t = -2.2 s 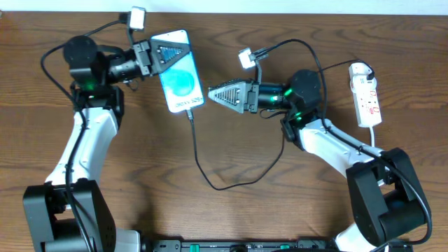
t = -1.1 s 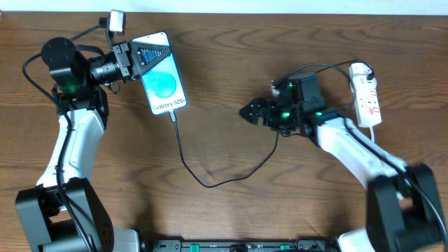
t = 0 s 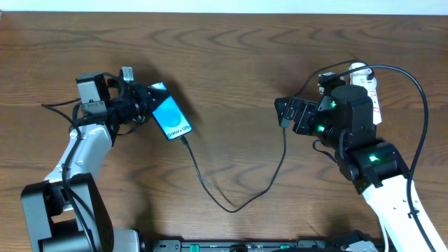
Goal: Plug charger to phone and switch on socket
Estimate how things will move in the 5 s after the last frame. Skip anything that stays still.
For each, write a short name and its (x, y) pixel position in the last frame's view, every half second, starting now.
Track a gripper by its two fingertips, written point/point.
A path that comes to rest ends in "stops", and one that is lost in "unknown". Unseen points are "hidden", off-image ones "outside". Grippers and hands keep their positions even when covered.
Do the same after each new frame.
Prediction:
blue-screen smartphone: (168, 111) (162, 126) (165, 132) (165, 134) (165, 136) (165, 138) stops
black charging cable: (282, 161) (285, 164) (288, 167) stops
robot's left gripper: (167, 94)/(167, 93) (156, 113)/(157, 112) (163, 119)/(163, 118) (164, 122)/(164, 122) (164, 126)/(165, 126) (164, 128)/(164, 128) (163, 130)/(164, 129) (161, 131)/(166, 126) (157, 131)/(171, 118) (155, 133)/(170, 118) (152, 134)/(170, 118)

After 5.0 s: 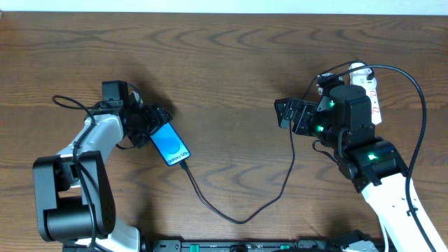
robot's left gripper: (152, 134)/(170, 118) (149, 138)/(168, 121) (144, 141)/(164, 124) (135, 142)/(161, 131) (133, 122)/(164, 117) (121, 118)/(155, 111) (124, 118)/(157, 111) stops
robot's right gripper: (277, 103)/(308, 108) (277, 103)/(308, 108) (277, 103)/(308, 109) (277, 103)/(309, 109) (280, 106)/(312, 113) (280, 106)/(312, 113) (281, 109)/(313, 116) (278, 115)/(310, 119) (299, 115)/(326, 124) (335, 122)/(365, 136) (379, 88)/(411, 104)

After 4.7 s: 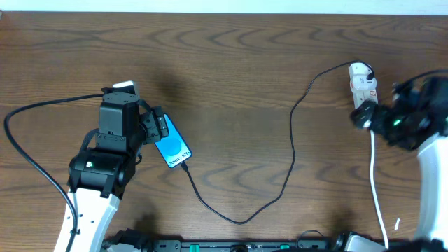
robot's right gripper: (355, 113)/(386, 129) (382, 76)/(412, 90) (360, 87)/(386, 97) (349, 85)/(374, 90) (349, 85)/(374, 89) (349, 86)/(374, 90) (349, 85)/(372, 90) (349, 85)/(372, 91) (349, 86)/(371, 93) (351, 85)/(376, 94) (372, 74)/(403, 84)

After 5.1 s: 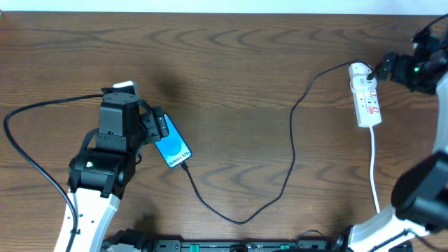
robot's left gripper: (126, 119)/(159, 112) (126, 119)/(159, 112) (126, 119)/(159, 112) (126, 119)/(159, 112) (126, 119)/(159, 112) (126, 119)/(159, 112) (126, 119)/(159, 112) (126, 119)/(159, 112) (128, 145)/(159, 139) (124, 146)/(156, 139) (125, 138)/(156, 132)
robot's right gripper: (378, 68)/(412, 78) (387, 72)/(426, 83) (386, 79)/(428, 90) (364, 98)/(403, 109) (360, 104)/(398, 116) stops

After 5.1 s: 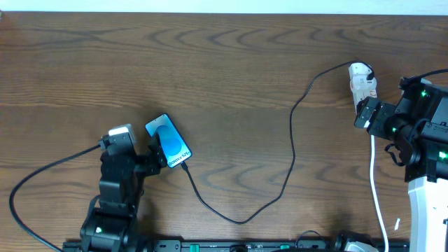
robot's left gripper: (125, 141)/(156, 135) (124, 144)/(155, 138) (126, 142)/(156, 137) (121, 144)/(151, 138) (120, 144)/(149, 138) (121, 144)/(150, 139) (115, 147)/(143, 139) (113, 147)/(142, 140) (113, 145)/(145, 141) (118, 143)/(151, 143) (118, 143)/(151, 143)

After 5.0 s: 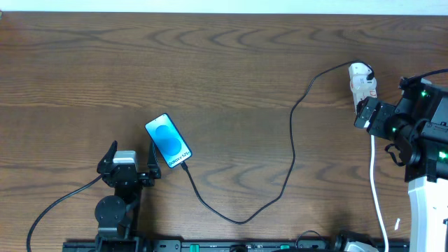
robot's right gripper: (360, 104)/(398, 116) (360, 104)/(398, 116) (360, 104)/(398, 116) (360, 104)/(399, 116) (360, 106)/(399, 117) (366, 101)/(407, 113) (355, 115)/(390, 129) (357, 114)/(389, 129) (353, 109)/(391, 118) (343, 115)/(386, 114) (328, 134)/(369, 130)

